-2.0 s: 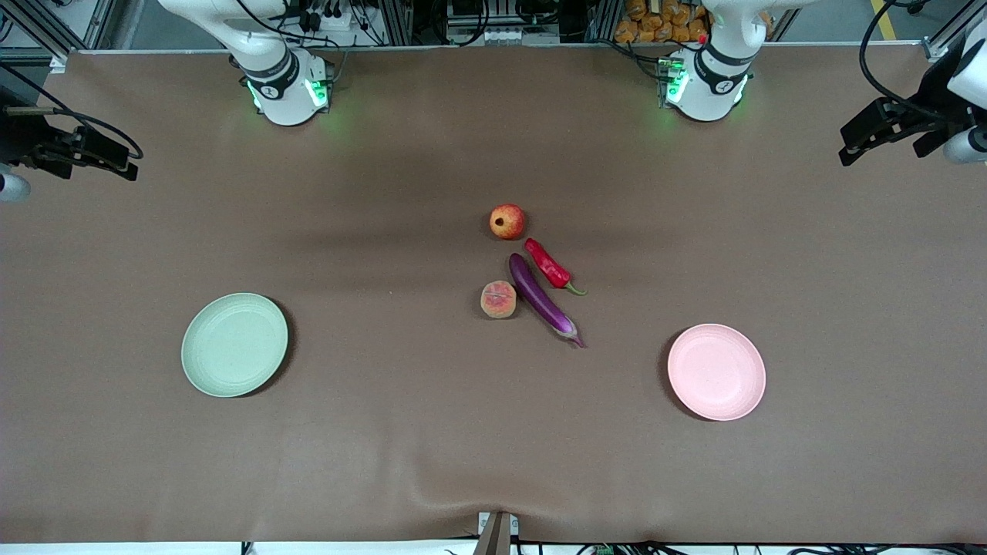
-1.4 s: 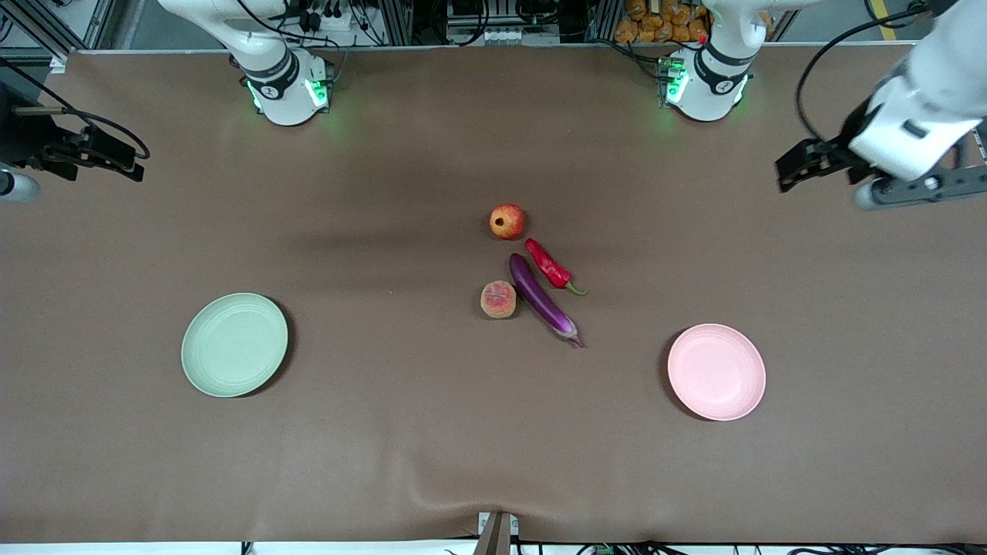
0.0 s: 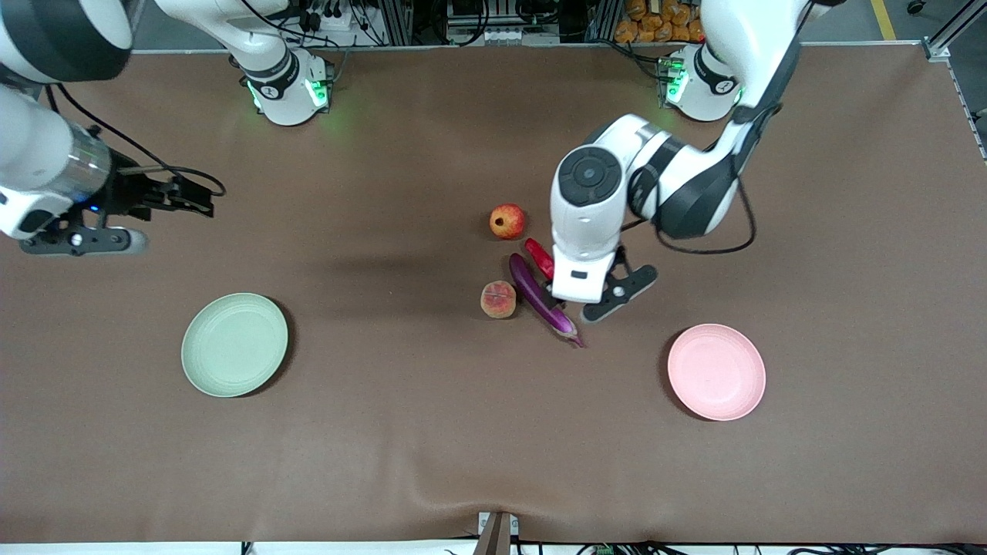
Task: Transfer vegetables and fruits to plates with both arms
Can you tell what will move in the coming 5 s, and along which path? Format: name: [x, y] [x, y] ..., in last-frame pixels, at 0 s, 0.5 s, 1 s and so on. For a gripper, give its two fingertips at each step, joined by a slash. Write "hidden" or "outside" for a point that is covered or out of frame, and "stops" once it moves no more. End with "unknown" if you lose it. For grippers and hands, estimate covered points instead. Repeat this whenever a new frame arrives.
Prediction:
purple eggplant: [543, 299] [543, 299] [543, 299] [543, 299] [610, 309] [678, 326] [716, 345] [709, 349] stops
robot's left gripper: [561, 304]/[601, 277] [532, 336]/[565, 308] [537, 334]/[564, 305] [543, 330]/[561, 310] [594, 344]/[608, 334] [718, 365]/[734, 357] [722, 377]/[735, 370] [725, 383]/[757, 367] [672, 357]/[709, 330] [559, 302]/[584, 269] [533, 285]/[554, 252]
robot's right gripper: [153, 215]/[211, 212] [195, 227]/[252, 224] [201, 228]/[257, 225] [208, 231]/[263, 228] [208, 231]/[262, 229] [208, 231]/[263, 229] [208, 231]/[263, 229] [210, 231]/[265, 228] [221, 228]/[276, 225] [246, 220]/[301, 218] [276, 210]/[331, 208]

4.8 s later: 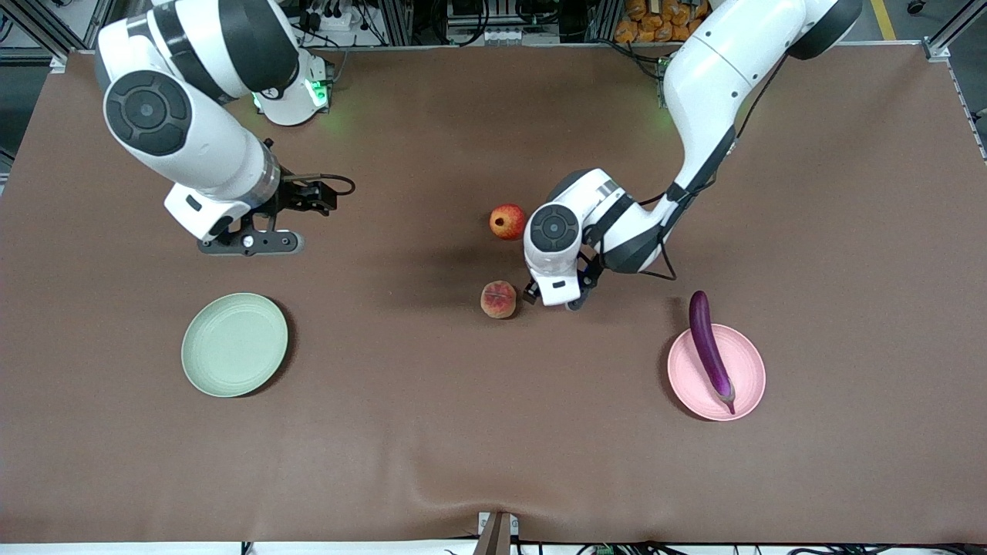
red chili pepper: hidden hidden [562, 279] [656, 308] [749, 342] [745, 358] [736, 364] stops
red-orange pomegranate: [507, 220] [507, 220] [507, 220] [507, 220] [506, 223] [503, 228] [416, 267] [333, 302] [257, 333] [223, 345] [218, 344]
robot's left gripper: [536, 291]/[557, 257] [534, 279]/[555, 249] [560, 288]/[570, 277] [648, 319]/[661, 309] [753, 357]/[767, 349] [741, 372]/[754, 364] [737, 376]/[763, 361] [762, 379]/[803, 357] [821, 304]/[879, 283] [867, 253]/[929, 239] [869, 200]/[935, 188]
robot's right gripper: [269, 211]/[324, 209] [322, 213]/[374, 210] [392, 213]/[438, 216] [457, 209]/[495, 226] [488, 210]/[521, 228] [495, 211]/[520, 225] [422, 247]/[450, 263] [283, 296]/[317, 304] [212, 338]/[247, 337] [209, 340]/[252, 331] [320, 312]/[362, 312]

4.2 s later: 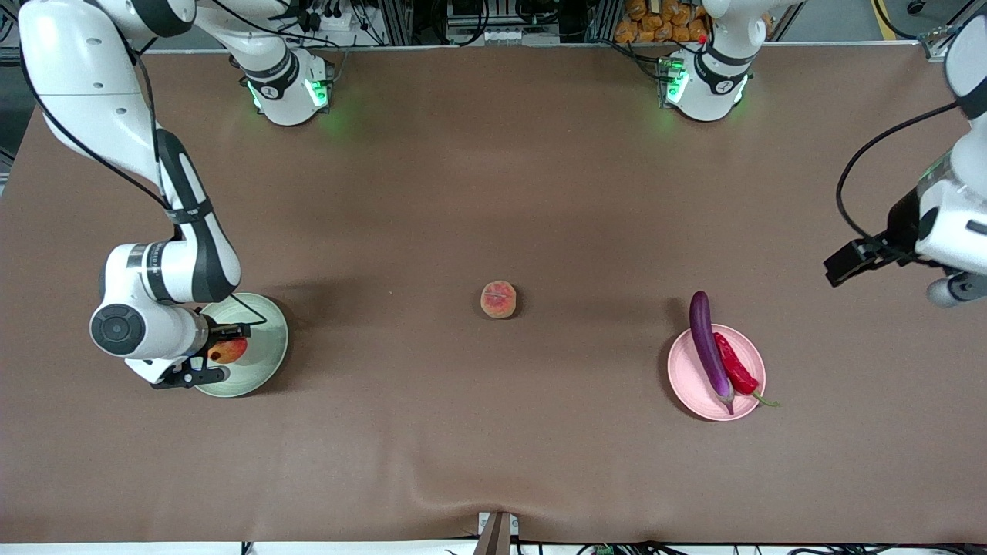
pink peach: [498, 299] [498, 299] [498, 299] [498, 299] [498, 299] [452, 317] [373, 348] [310, 358] [259, 352] stops
robot's left gripper: [834, 281]/[894, 261] [871, 224]/[936, 211] [869, 199]/[934, 187] [862, 198]/[927, 187] [861, 194]/[926, 183] [856, 195]/[920, 183] [849, 194]/[913, 184] stops
robot's right gripper: [206, 338]/[240, 334] [242, 334]/[285, 326] [367, 306]/[409, 310] [455, 297]/[494, 309] [474, 294]/[511, 307] [482, 302]/[512, 313] [382, 354]/[414, 367] [249, 362]/[282, 367] [235, 349]/[267, 351] [201, 339]/[244, 340] [121, 256]/[175, 254]

